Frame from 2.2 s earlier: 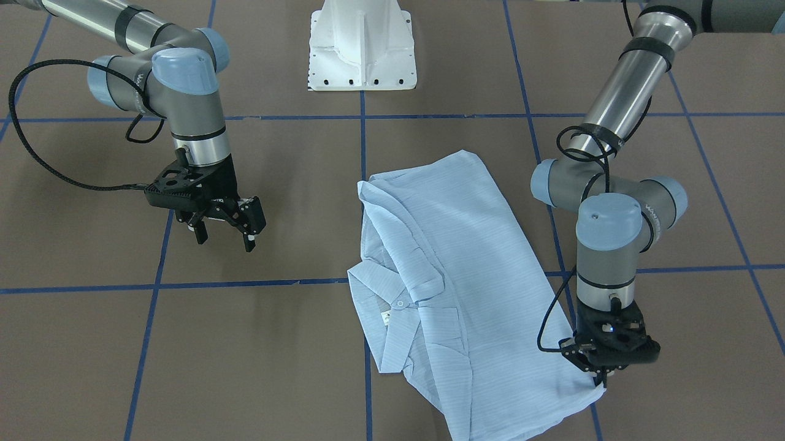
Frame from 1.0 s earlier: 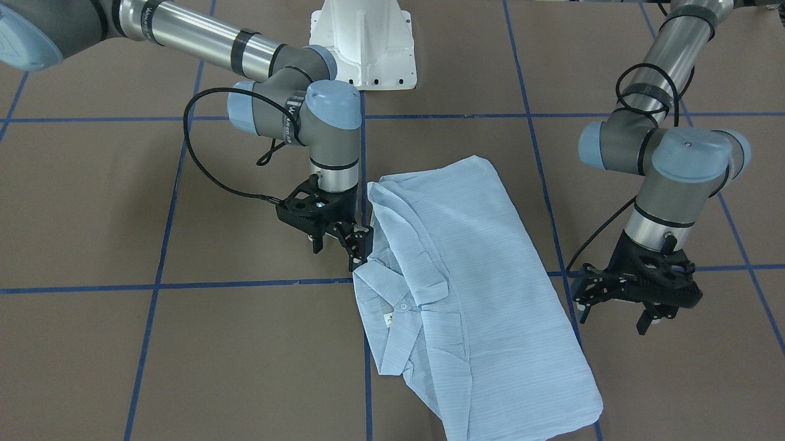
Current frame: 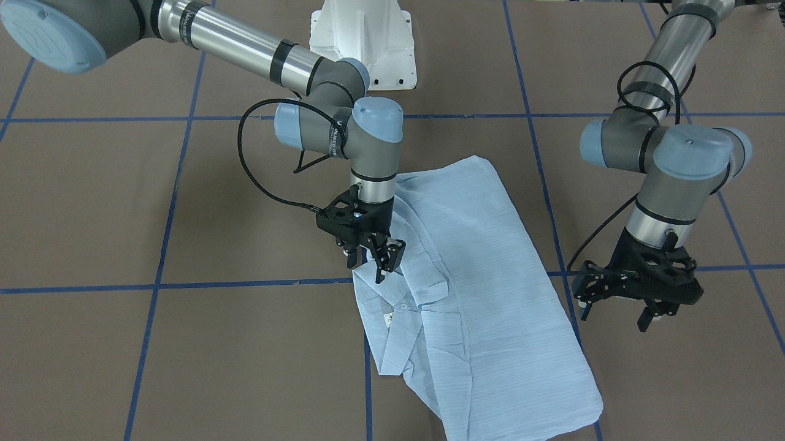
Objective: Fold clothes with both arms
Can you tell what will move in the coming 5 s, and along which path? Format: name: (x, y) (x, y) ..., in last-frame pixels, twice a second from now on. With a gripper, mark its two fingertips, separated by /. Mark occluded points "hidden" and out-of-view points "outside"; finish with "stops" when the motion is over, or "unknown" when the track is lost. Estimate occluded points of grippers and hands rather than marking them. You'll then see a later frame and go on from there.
light blue shirt: (472, 307) (473, 307) (473, 307) (442, 296) (401, 281) (381, 273) stops
robot's right gripper: (379, 280)/(353, 267) (378, 279)/(357, 268) (368, 273)/(368, 272) (337, 239)/(337, 238) (283, 213)/(283, 212) (291, 210)/(272, 206) (333, 183)/(292, 183) (344, 157)/(310, 164) (343, 162)/(325, 167) (337, 165)/(335, 165) (331, 168)/(331, 168)

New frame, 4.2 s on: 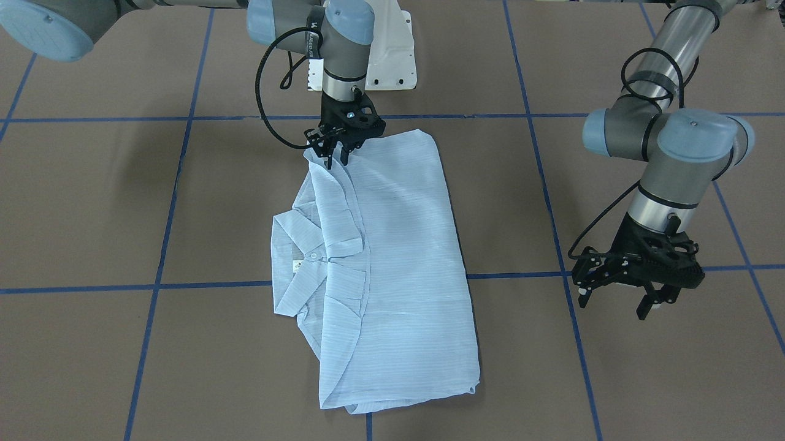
robot's left gripper: (637, 316)/(583, 305) (636, 316)/(583, 304) (636, 315)/(582, 304) (635, 315)/(582, 304) (635, 315)/(581, 304) (621, 307)/(570, 294) (549, 234)/(506, 217) (486, 185)/(447, 173) (460, 168)/(422, 162) (449, 157)/(412, 152) (439, 155)/(414, 150)
robot's right gripper: (343, 163)/(329, 167) (335, 166)/(335, 166) (313, 170)/(313, 170) (274, 164)/(274, 164) (280, 167)/(275, 167) (308, 183)/(274, 184) (303, 182)/(257, 182) (277, 176)/(233, 178) (269, 175)/(226, 179) stops

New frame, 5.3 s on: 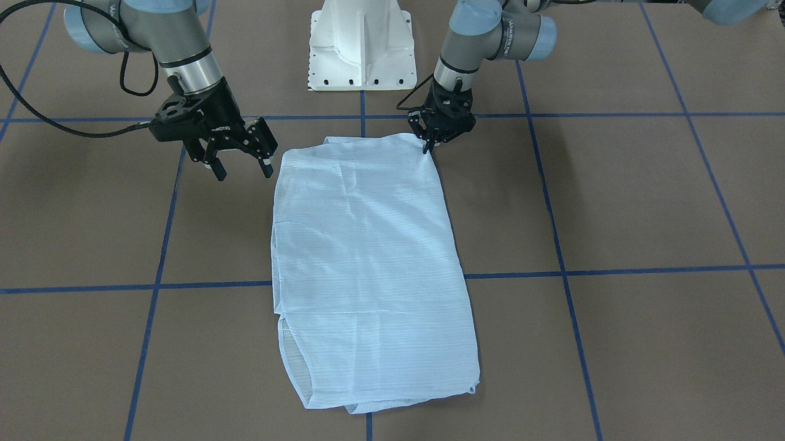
light blue shirt: (369, 274) (370, 274) (370, 274) (370, 274) (370, 274) (370, 274) (371, 272) (371, 270) (372, 225) (372, 165) (375, 188)
robot's left gripper: (430, 153)/(423, 152) (435, 148)/(435, 148) (435, 147)/(434, 147) (433, 147)/(433, 147) (433, 147)/(433, 147) (433, 147)/(433, 147) (432, 147)/(432, 146) (429, 141)/(429, 141) (420, 99)/(420, 99) (424, 47)/(424, 46) (427, 99)/(426, 99)
robot's right gripper: (269, 176)/(226, 179) (274, 174)/(233, 175) (316, 151)/(284, 141) (333, 150)/(310, 136) (341, 146)/(318, 131) (350, 148)/(330, 134) (345, 149)/(338, 144) (339, 150)/(338, 149) (315, 102)/(314, 101) (303, 60)/(303, 59) (336, 119)/(335, 119)

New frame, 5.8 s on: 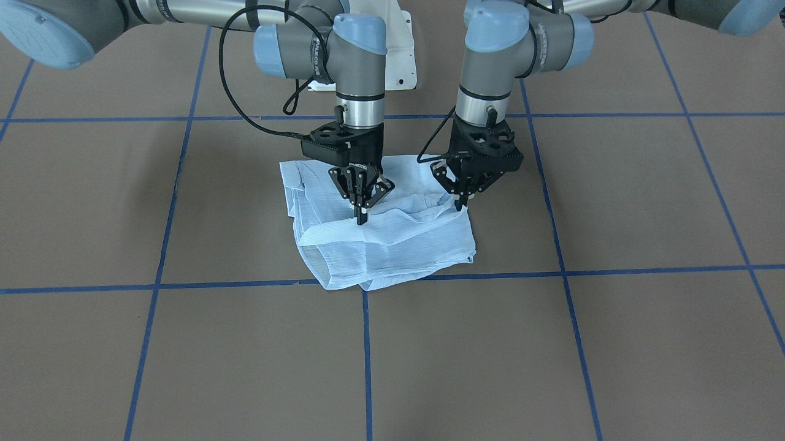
robot's left gripper: (460, 208)/(460, 208) (463, 252)/(463, 252) (469, 263)/(461, 263) (492, 256)/(447, 253) (479, 245)/(436, 240) (475, 241)/(432, 234) (492, 271)/(448, 267) (520, 319)/(473, 318) (522, 310)/(474, 305) (564, 256)/(513, 245) (689, 189)/(633, 169)
robot's right gripper: (361, 223)/(361, 223) (363, 250)/(362, 250) (371, 267)/(353, 260) (380, 268)/(338, 254) (350, 258)/(306, 249) (343, 257)/(299, 249) (342, 258)/(298, 249) (340, 258)/(296, 249) (339, 257)/(294, 248) (284, 251)/(238, 244) (107, 257)/(46, 258)

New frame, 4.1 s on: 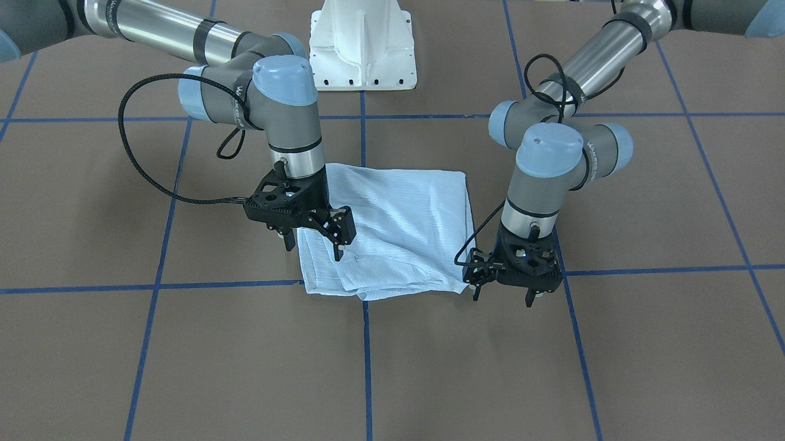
robot's left gripper: (525, 304)/(477, 298) (576, 248)/(524, 236) (708, 182)/(651, 162) outside/(756, 149) outside outside outside/(783, 129) outside/(783, 121) outside stops
robot's right gripper: (337, 257)/(293, 248) (267, 250)/(220, 244) (73, 254)/(10, 257) outside outside outside stops

